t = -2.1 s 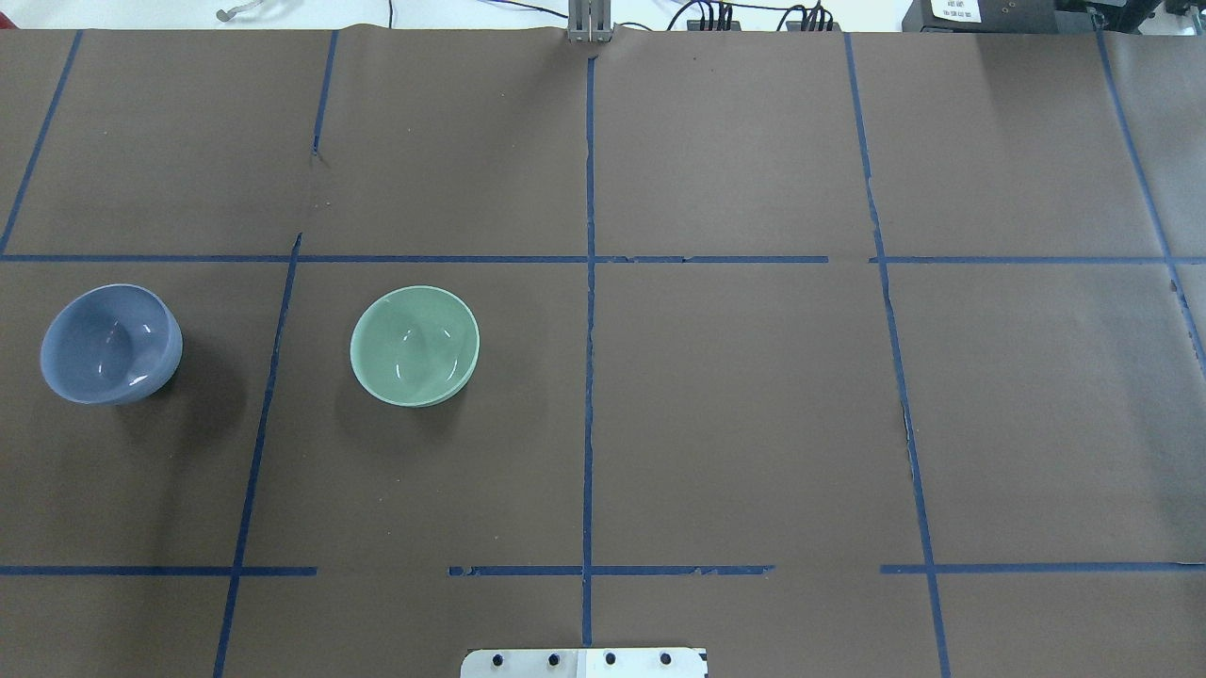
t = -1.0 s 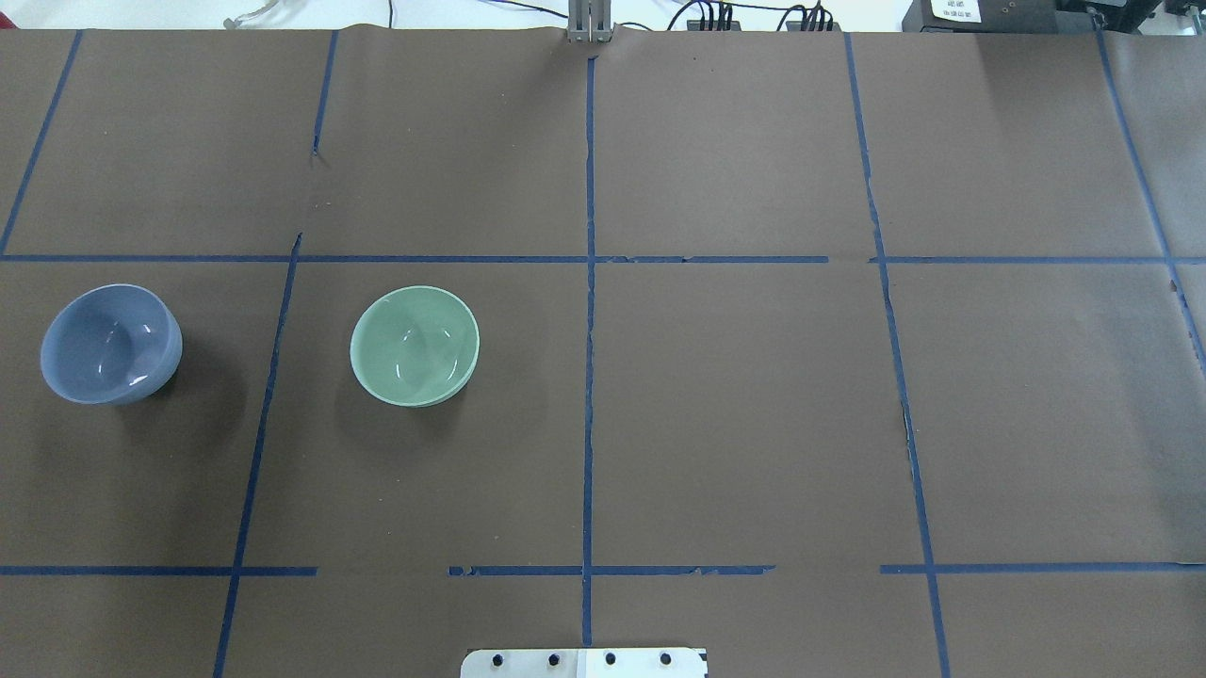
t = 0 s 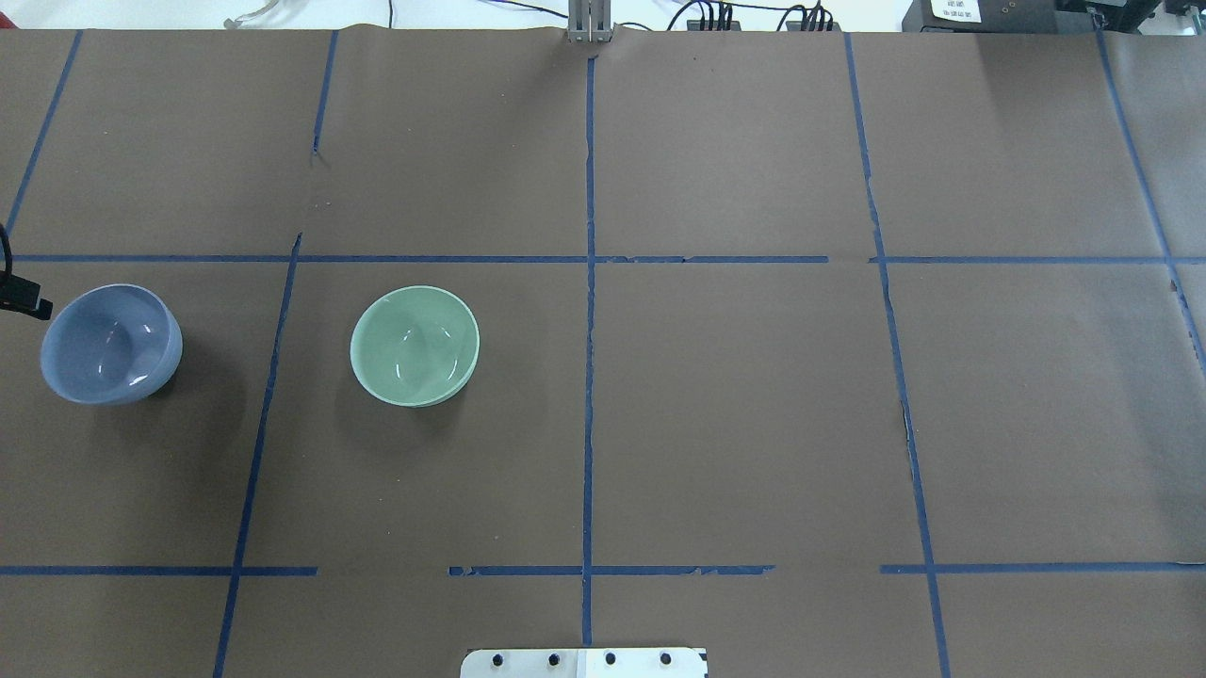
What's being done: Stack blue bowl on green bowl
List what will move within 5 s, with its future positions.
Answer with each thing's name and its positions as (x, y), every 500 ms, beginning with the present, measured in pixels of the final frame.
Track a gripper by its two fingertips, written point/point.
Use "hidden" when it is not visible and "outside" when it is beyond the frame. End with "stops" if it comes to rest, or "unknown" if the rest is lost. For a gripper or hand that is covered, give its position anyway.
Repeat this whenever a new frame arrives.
blue bowl: (111, 345) (111, 345) (111, 345) (77, 336) (16, 267) (0, 209) (53, 191) (229, 241) (350, 296) (399, 326) (406, 332)
black robot gripper: (51, 311)/(0, 320) (91, 342)/(28, 347) (81, 350)/(68, 354) (35, 332)/(23, 336) outside outside outside (174, 256)/(161, 260) (300, 309)/(288, 313) (350, 340)/(339, 342) (363, 340)/(339, 345)

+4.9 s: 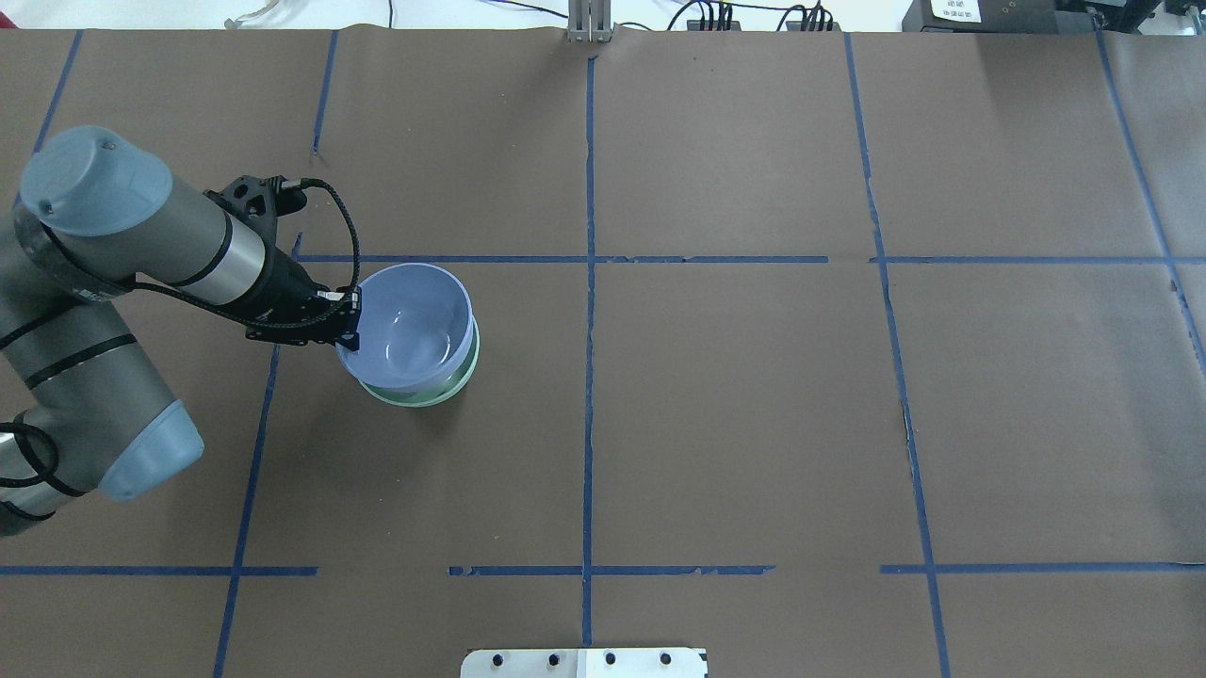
black robot gripper: (358, 343)/(347, 345) (376, 335)/(320, 346) (358, 292)/(288, 305) (238, 216)/(171, 209) outside outside outside outside outside outside outside

